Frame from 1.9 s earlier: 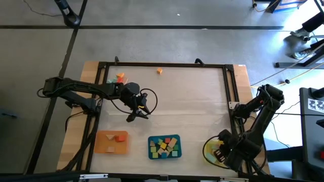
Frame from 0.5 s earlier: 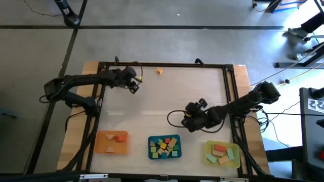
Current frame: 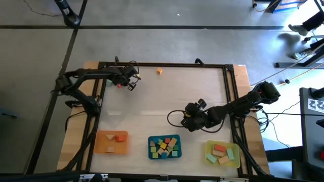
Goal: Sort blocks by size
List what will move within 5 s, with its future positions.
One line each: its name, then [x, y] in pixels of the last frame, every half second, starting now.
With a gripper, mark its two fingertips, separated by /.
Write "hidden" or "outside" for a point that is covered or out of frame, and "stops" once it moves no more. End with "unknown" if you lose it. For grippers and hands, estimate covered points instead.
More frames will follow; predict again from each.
robot's left gripper: [124, 79]/[125, 80] [129, 84]/[129, 84] [133, 91]/[133, 91] [129, 83]/[133, 87] [128, 86]/[132, 89] [132, 88]/[134, 90] [143, 96]/[144, 99] [150, 110]/[149, 115] [152, 113]/[151, 118] stops
robot's right gripper: [183, 111]/[187, 106] [183, 111]/[187, 106] [183, 111]/[187, 106] [183, 111]/[187, 106] [183, 111]/[187, 105] [182, 111]/[187, 105] [169, 115]/[172, 108] [160, 119]/[161, 111] [154, 119]/[154, 111] [150, 117]/[151, 110] [150, 115]/[151, 110]

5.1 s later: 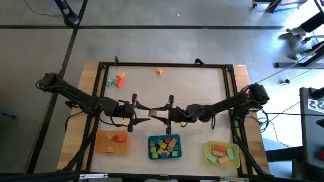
tan wooden rectangular block: [153, 113] [172, 120] [197, 136] hidden hidden hidden hidden hidden hidden hidden hidden
robot's left gripper: [151, 111]/[150, 119] [145, 111]/[143, 119] [144, 110]/[143, 119] [145, 108]/[144, 117] [145, 108]/[144, 117] [142, 101]/[142, 109] [124, 77]/[130, 81] [120, 82]/[126, 84] [119, 82]/[124, 85] [120, 82]/[125, 85] [121, 82]/[127, 85]
robot's right gripper: [151, 115]/[152, 109] [169, 123]/[170, 117] [194, 140]/[194, 134] [210, 146]/[213, 143] [217, 148]/[221, 144] [213, 149]/[218, 141] [201, 141]/[204, 131] [197, 138]/[200, 127] stops

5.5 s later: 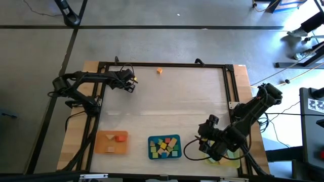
red rectangular block: hidden hidden hidden hidden [150, 111] [154, 115] [157, 117] [158, 116] [158, 116] [163, 119] [186, 135]
robot's left gripper: [121, 82]/[127, 85] [122, 84]/[127, 86] [127, 85]/[130, 87] [140, 92]/[142, 95] [148, 106]/[148, 110] [155, 115]/[154, 120] [157, 116]/[157, 121] [158, 115]/[158, 120] [158, 115]/[158, 120] [154, 113]/[153, 121] [140, 113]/[140, 121]
robot's right gripper: [196, 136]/[199, 126] [196, 136]/[199, 126] [192, 138]/[196, 128] [184, 128]/[188, 118] [168, 121]/[171, 111] [160, 122]/[162, 112] [158, 122]/[159, 112] [156, 119]/[158, 108] [154, 117]/[155, 112] [157, 120]/[158, 115] [182, 142]/[182, 137]

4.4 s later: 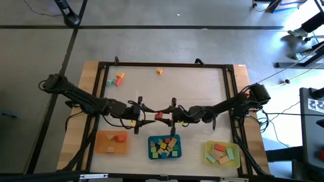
red rectangular block: [158, 116] [180, 133] [207, 144] hidden hidden [210, 151] stops
robot's left gripper: [156, 114]/[156, 121] [141, 113]/[140, 121] [141, 112]/[141, 120] [141, 112]/[141, 120] [140, 106]/[141, 114] [134, 91]/[138, 97] [125, 82]/[131, 85] [118, 80]/[124, 83] [117, 82]/[122, 85] [120, 82]/[122, 83] [127, 85]/[128, 86]
robot's right gripper: [155, 119]/[156, 114] [176, 137]/[175, 132] [203, 147]/[205, 143] [213, 144]/[217, 140] [216, 149]/[222, 144] [204, 136]/[208, 129] [198, 115]/[203, 108] [192, 108]/[198, 102] [190, 111]/[196, 105] [190, 114]/[196, 108] [188, 116]/[194, 110]

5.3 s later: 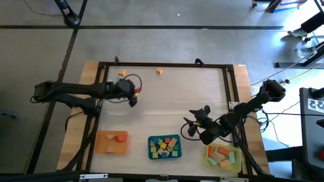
red rectangular block: [137, 90] [147, 105] [149, 115] [154, 118] [155, 118] [155, 118] [155, 118] [159, 122] [175, 132] [192, 140] hidden
robot's left gripper: [137, 91]/[137, 92] [147, 106]/[147, 108] [151, 115]/[150, 117] [156, 120]/[156, 122] [156, 120]/[156, 122] [156, 120]/[156, 122] [156, 119]/[156, 122] [153, 117]/[152, 124] [144, 118]/[143, 124] stops
robot's right gripper: [184, 117]/[189, 111] [170, 120]/[173, 112] [158, 122]/[159, 113] [155, 123]/[156, 114] [155, 120]/[155, 116] [152, 120]/[152, 115] [150, 120]/[150, 117] [150, 121]/[151, 119] [167, 133]/[167, 130] [197, 146]/[197, 144] [214, 148]/[215, 146]

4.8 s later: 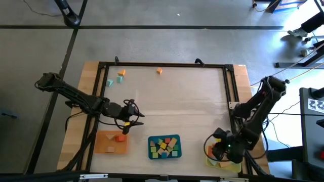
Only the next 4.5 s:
robot's left gripper: [144, 117]/[144, 123] [145, 115]/[145, 121] [145, 113]/[145, 120] [146, 111]/[146, 117] [146, 111]/[146, 117] [146, 111]/[146, 117] [141, 94]/[144, 99] [135, 79]/[138, 83] [123, 70]/[130, 74] [121, 70]/[127, 74]
robot's right gripper: [211, 149]/[212, 147] [216, 151]/[217, 150] [219, 153]/[221, 152] [220, 152]/[222, 151] [221, 157]/[227, 154] [210, 148]/[215, 145] [193, 121]/[197, 115] [189, 117]/[193, 112] stops

